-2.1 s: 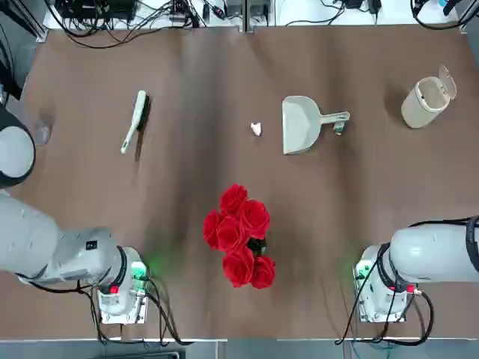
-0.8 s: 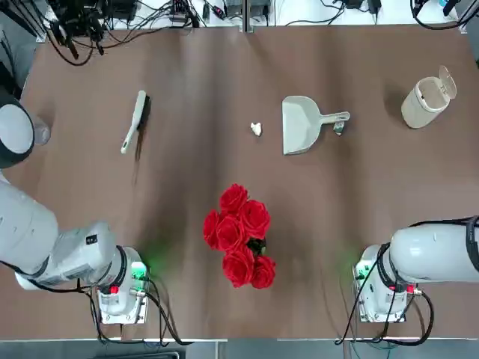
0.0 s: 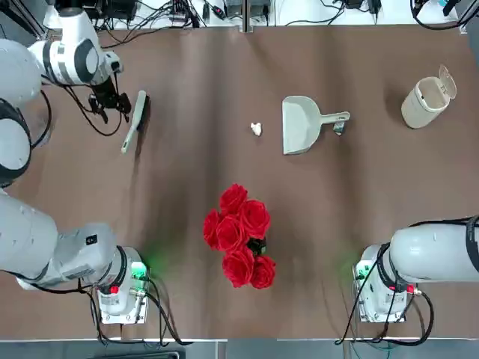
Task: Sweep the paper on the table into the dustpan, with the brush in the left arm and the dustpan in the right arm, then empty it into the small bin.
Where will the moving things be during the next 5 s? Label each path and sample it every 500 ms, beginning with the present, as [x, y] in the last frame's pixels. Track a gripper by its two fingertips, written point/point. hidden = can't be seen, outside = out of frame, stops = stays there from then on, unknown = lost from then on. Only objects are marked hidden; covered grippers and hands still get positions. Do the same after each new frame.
white hand brush with black bristles: [137, 118] [137, 118] [137, 118] [137, 118] [135, 118] [131, 114] [127, 100] [123, 84] [125, 79] stops
left gripper: [106, 123]/[128, 121] [112, 135]/[133, 133] [116, 140]/[135, 139] [121, 143]/[134, 142] [123, 143]/[132, 142] [121, 138]/[129, 138] [117, 125]/[125, 124] [111, 107]/[120, 106] [112, 102]/[121, 102] stops
right gripper: [414, 16]/[445, 15] [414, 16]/[445, 15] [414, 16]/[445, 15] [414, 16]/[445, 15] [395, 26]/[422, 20] [353, 63]/[370, 46] [338, 104]/[344, 84] [337, 125]/[339, 105] [336, 128]/[337, 112] stops

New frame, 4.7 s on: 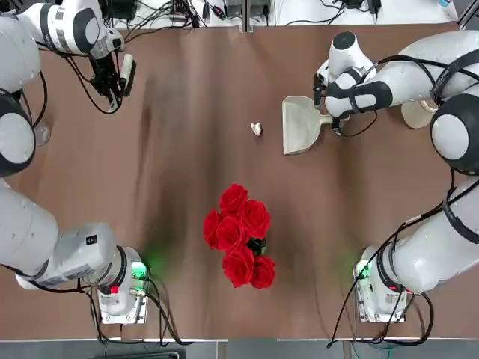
white hand brush with black bristles: [125, 79] [126, 79] [153, 90] [180, 101] [208, 115] [231, 132] [243, 143] [252, 142] [258, 138] [263, 134] [235, 105]
pale plastic dustpan: [306, 124] [306, 121] [301, 122] [296, 122] [290, 123] [285, 124] stops
crumpled white paper: [256, 129] [256, 129] [256, 129] [256, 129] [256, 129] [256, 129] [257, 129] [261, 130] [268, 132] [274, 135] [274, 132]
left gripper: [112, 102]/[121, 102] [112, 102]/[121, 102] [140, 113]/[149, 112] [168, 123]/[177, 123] [197, 136]/[206, 136] [221, 152]/[230, 152] [234, 163]/[243, 163] [243, 163]/[252, 163] [248, 159]/[257, 159] [254, 156]/[263, 156] [226, 127]/[235, 127]
right gripper: [335, 127]/[336, 116] [335, 125]/[336, 114] [329, 125]/[329, 115] [322, 125]/[323, 116] [315, 125]/[316, 116] [310, 125]/[311, 115] [308, 126]/[309, 116] [308, 126]/[309, 116] [309, 125]/[310, 115] stops

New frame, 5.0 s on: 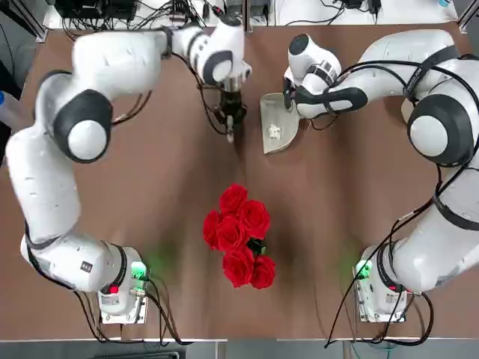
white hand brush with black bristles: [235, 105] [178, 85] [134, 70] [135, 81] [137, 92] [138, 102] [138, 103] [139, 104] [140, 104] [143, 105] [145, 106]
pale plastic dustpan: [284, 122] [292, 109] [303, 93] [326, 67] [349, 40] [370, 18] [382, 21] [388, 27] [395, 38] [402, 47] [404, 44]
crumpled white paper: [274, 132] [281, 119] [287, 109] hidden hidden hidden hidden hidden hidden hidden hidden
left gripper: [226, 127]/[235, 127] [169, 107]/[178, 106] [124, 93]/[133, 92] [125, 103]/[133, 103] [126, 114]/[134, 114] [127, 125]/[135, 125] [127, 126]/[135, 126] [127, 128]/[135, 128] [128, 128]/[136, 128] [130, 128]/[138, 129] [130, 128]/[140, 129]
right gripper: [310, 122]/[311, 112] [320, 109]/[321, 99] [332, 96]/[333, 86] [351, 79]/[355, 72] [371, 63]/[377, 57] [385, 49]/[395, 46] [386, 46]/[395, 48] [385, 46]/[393, 52] [384, 52]/[392, 60] [385, 60]/[392, 70] [389, 60]/[395, 71]

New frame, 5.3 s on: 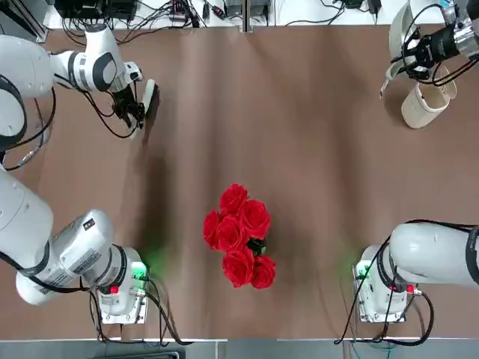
pale plastic dustpan: [406, 44] [413, 53] [418, 63] [419, 62] [420, 61] [415, 56] [402, 39] [373, 35] [345, 43] [326, 62] [317, 84]
left gripper: [129, 127]/[142, 128] [121, 112]/[141, 113] [104, 71]/[127, 73] [87, 43]/[111, 44] [82, 33]/[106, 32] [79, 28]/[103, 27] [81, 28]/[105, 27] stops
right gripper: [391, 61]/[397, 73] [401, 65]/[406, 77] [409, 64]/[411, 78] [418, 53]/[418, 67] [425, 45]/[422, 59] [419, 44]/[418, 57] [401, 46]/[409, 55] [381, 54]/[390, 58] [364, 70]/[371, 65] [355, 83]/[359, 74] [349, 94]/[350, 84]

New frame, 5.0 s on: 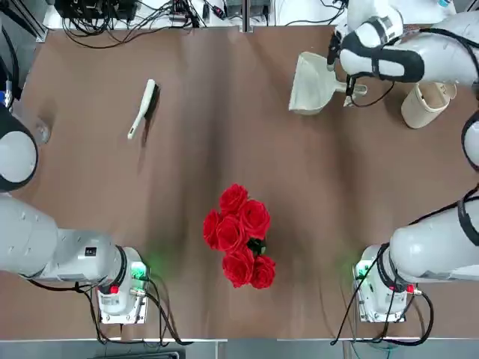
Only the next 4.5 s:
pale plastic dustpan: [317, 84] [308, 104] [303, 119] [301, 127] stops
right gripper: [349, 94]/[350, 84] [338, 106]/[338, 96] [330, 117]/[330, 108] [327, 124]/[326, 114] [328, 126]/[326, 111] [339, 92]/[340, 72] [358, 40]/[365, 26] [377, 19]/[393, 12] [396, 20]/[419, 16] [412, 21]/[441, 20]

